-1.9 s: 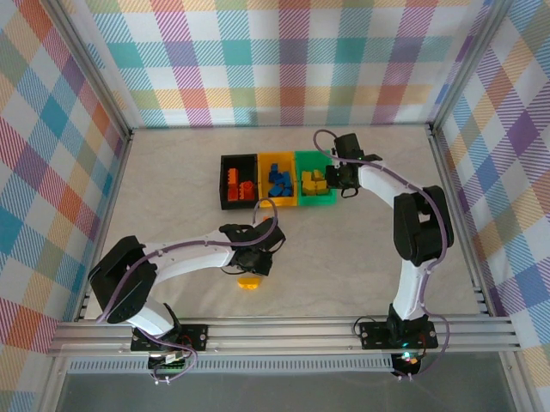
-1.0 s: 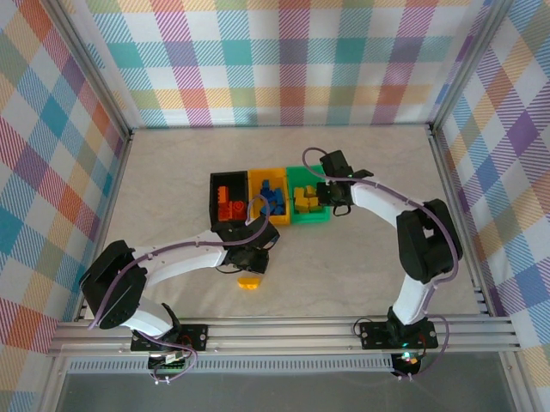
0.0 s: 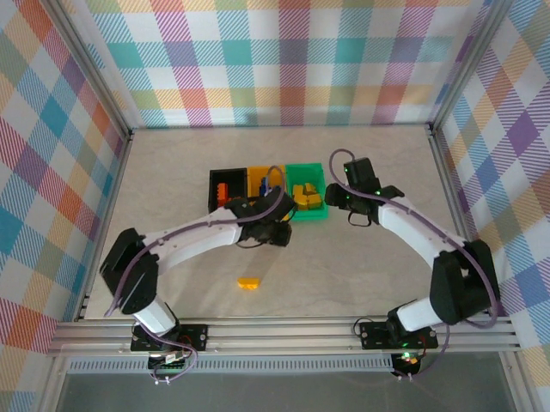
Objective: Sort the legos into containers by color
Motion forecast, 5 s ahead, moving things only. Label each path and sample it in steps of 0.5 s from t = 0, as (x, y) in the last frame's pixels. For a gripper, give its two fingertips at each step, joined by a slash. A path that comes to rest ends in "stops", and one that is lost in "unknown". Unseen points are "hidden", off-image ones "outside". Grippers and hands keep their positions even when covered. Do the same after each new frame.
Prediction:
long yellow lego: (248, 283) (248, 283) (248, 283) (248, 283) (248, 285) (247, 290) (245, 291) (245, 290) (251, 282) (281, 237) (304, 192)
robot's left gripper: (275, 234)/(283, 235) (303, 176)/(311, 176) (278, 196)/(307, 201) (239, 268)/(269, 277) (239, 273)/(267, 283) (244, 281)/(257, 286) (258, 272)/(265, 274) (239, 277)/(262, 286) (244, 286)/(251, 289) (288, 219)/(295, 220) (299, 179)/(316, 182)
robot's right gripper: (329, 195)/(345, 198) (337, 214)/(353, 217) (335, 215)/(352, 218) (333, 218)/(349, 221) (333, 217)/(349, 220) (334, 217)/(350, 220) (335, 217)/(351, 219) (336, 219)/(353, 221) stops

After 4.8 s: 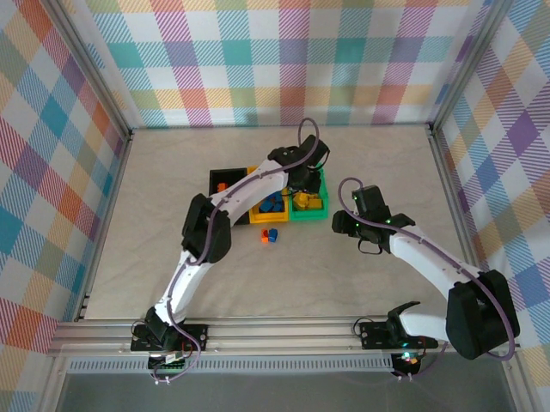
blue lego: (272, 235) (272, 235) (273, 236) (273, 237) (279, 240) (283, 241) hidden hidden (269, 194) stops
robot's left gripper: (305, 186)/(311, 187) (287, 184)/(314, 188) (226, 235)/(257, 234) (213, 245)/(244, 242) (211, 247)/(241, 243) (212, 248)/(242, 244) (211, 248)/(241, 243) (216, 251)/(245, 248) (241, 244)/(265, 243) (259, 240)/(269, 241) (259, 237)/(264, 238)
robot's right gripper: (337, 222)/(354, 225) (325, 227)/(342, 228) (282, 235)/(299, 235) (271, 228)/(286, 229) (274, 231)/(288, 232) (274, 235)/(286, 234) (279, 232)/(285, 231) (261, 187)/(275, 186) (280, 194)/(297, 193) (300, 207)/(318, 207) (301, 205)/(319, 206)

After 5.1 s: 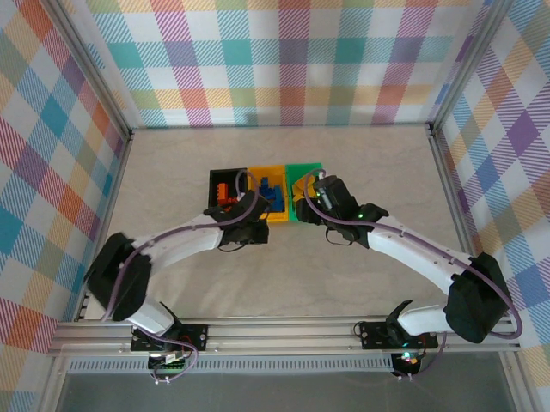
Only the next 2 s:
robot's left gripper: (257, 233)/(262, 233) (228, 194)/(233, 193) (220, 183)/(247, 174) (182, 179)/(213, 174) (172, 213)/(201, 210)
robot's right gripper: (302, 206)/(320, 206) (304, 207)/(323, 208) (306, 205)/(335, 208) (326, 198)/(357, 204) (361, 197)/(392, 204)

